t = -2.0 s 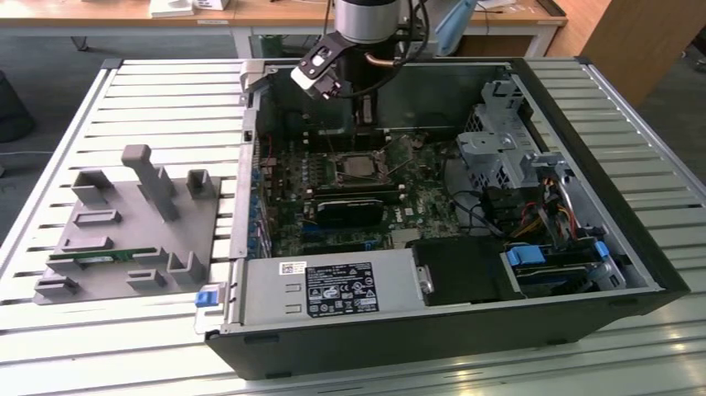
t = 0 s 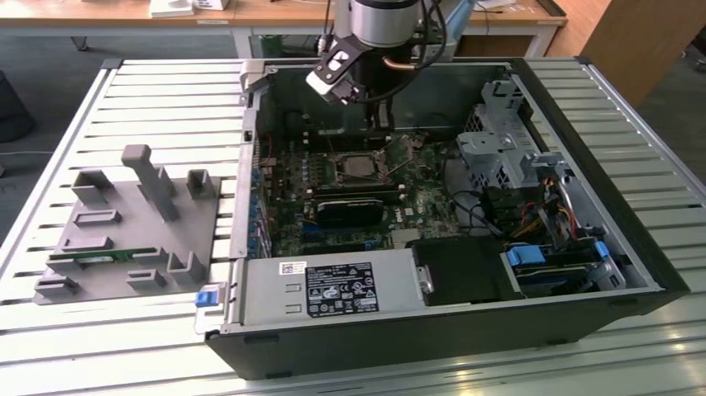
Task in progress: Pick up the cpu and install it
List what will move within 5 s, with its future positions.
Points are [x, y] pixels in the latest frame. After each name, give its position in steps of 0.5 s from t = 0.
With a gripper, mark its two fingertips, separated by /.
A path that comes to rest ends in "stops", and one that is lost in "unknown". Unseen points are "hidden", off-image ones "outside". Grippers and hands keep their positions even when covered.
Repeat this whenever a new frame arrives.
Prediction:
gripper: [374, 152]/[374, 152] [383, 151]/[383, 151] [389, 150]/[389, 150] [393, 149]/[393, 149] [398, 148]/[398, 147] [404, 147]/[404, 147] [409, 146]/[409, 146] [413, 146]/[413, 146] [417, 146]/[417, 146] stops

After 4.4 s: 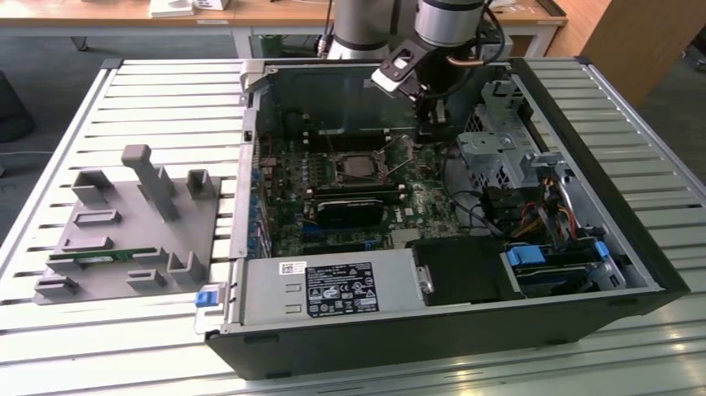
metal CPU socket locking lever: [398, 166] [398, 166] [398, 166] [397, 166] [396, 166] [390, 166] [383, 166] [377, 166] [372, 168] stops
gripper: [420, 147]/[420, 147] [422, 148]/[422, 148] [421, 151]/[421, 151] [420, 153]/[420, 152] [415, 152]/[415, 152] [409, 150]/[409, 150] [400, 150]/[399, 149] [386, 151]/[386, 151] [378, 152]/[377, 152] stops

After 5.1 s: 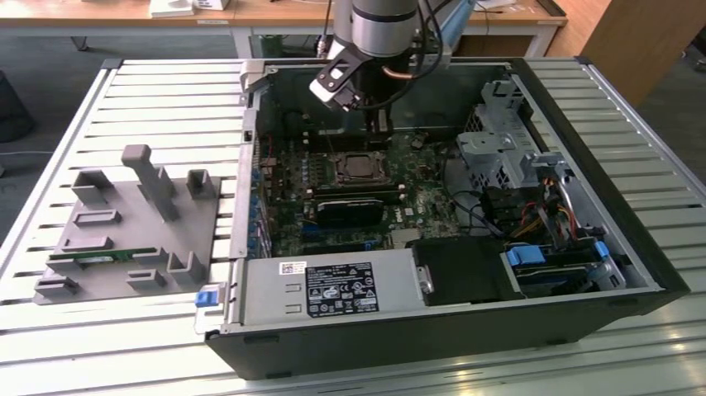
gripper: [373, 154]/[373, 154] [369, 155]/[369, 154] [366, 155]/[366, 155] [360, 156]/[360, 155] [357, 156]/[357, 155] [357, 155]/[357, 155] [358, 156]/[358, 155] [359, 150]/[358, 149] stops

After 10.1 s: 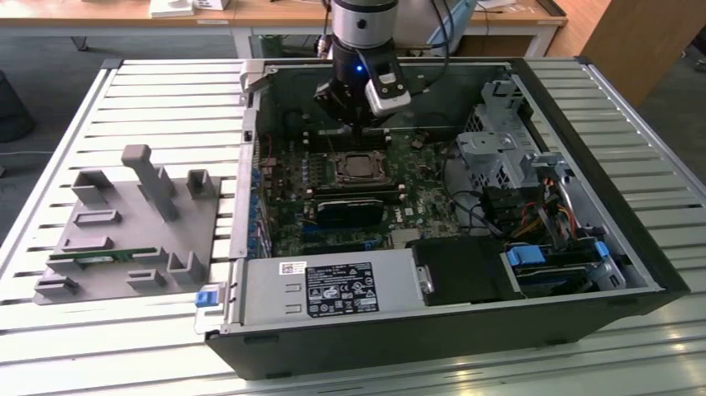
gripper: [357, 146]/[356, 146] [356, 146]/[355, 146] [348, 146]/[348, 146] [344, 147]/[344, 147] [341, 147]/[341, 147] [330, 148]/[330, 148] [324, 148]/[323, 148] [320, 145]/[320, 145] [319, 143]/[319, 143] stops

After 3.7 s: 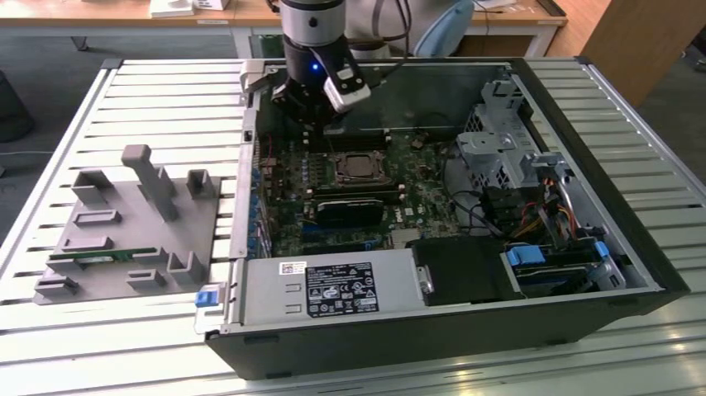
metal CPU socket locking lever: [331, 144] [331, 144] [331, 144] [331, 144] [332, 144] [339, 145] [345, 145] [352, 145] stops
gripper: [319, 144]/[319, 144] [319, 143]/[319, 143] [319, 140]/[318, 140] [318, 139]/[318, 139] [318, 138]/[318, 138] [323, 138]/[322, 138] [334, 137]/[333, 137] [343, 138]/[342, 138] [343, 135]/[342, 135] [343, 136]/[343, 136] [348, 137]/[348, 137]

